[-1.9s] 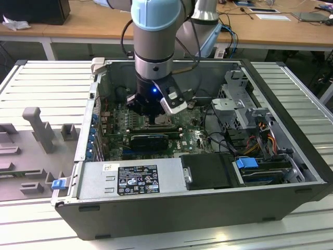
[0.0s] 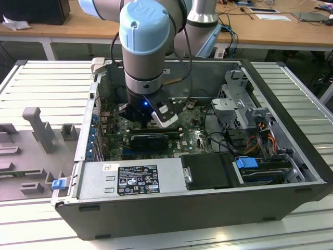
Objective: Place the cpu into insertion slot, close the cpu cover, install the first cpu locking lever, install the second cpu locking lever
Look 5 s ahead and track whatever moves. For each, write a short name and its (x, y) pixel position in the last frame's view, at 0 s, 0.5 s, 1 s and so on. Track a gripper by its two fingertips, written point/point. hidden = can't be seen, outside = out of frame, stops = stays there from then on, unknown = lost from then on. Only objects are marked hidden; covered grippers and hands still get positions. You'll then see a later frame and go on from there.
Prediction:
gripper: (144, 127)/(144, 127) (143, 126)/(143, 126) (143, 126)/(142, 126) (143, 126)/(142, 126) (143, 122)/(142, 123) (145, 120)/(145, 120) (147, 111)/(147, 111) (151, 119)/(151, 119) (149, 122)/(149, 122) stops

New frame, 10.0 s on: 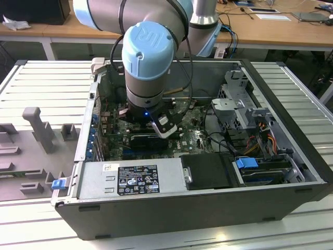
gripper: (143, 126)/(143, 126) (143, 125)/(143, 125) (143, 123)/(143, 123) (143, 123)/(143, 123) (143, 120)/(143, 120) (143, 114)/(143, 114) (152, 114)/(152, 114) (152, 119)/(152, 119) (148, 123)/(148, 123) (144, 126)/(144, 126) (143, 127)/(143, 127)

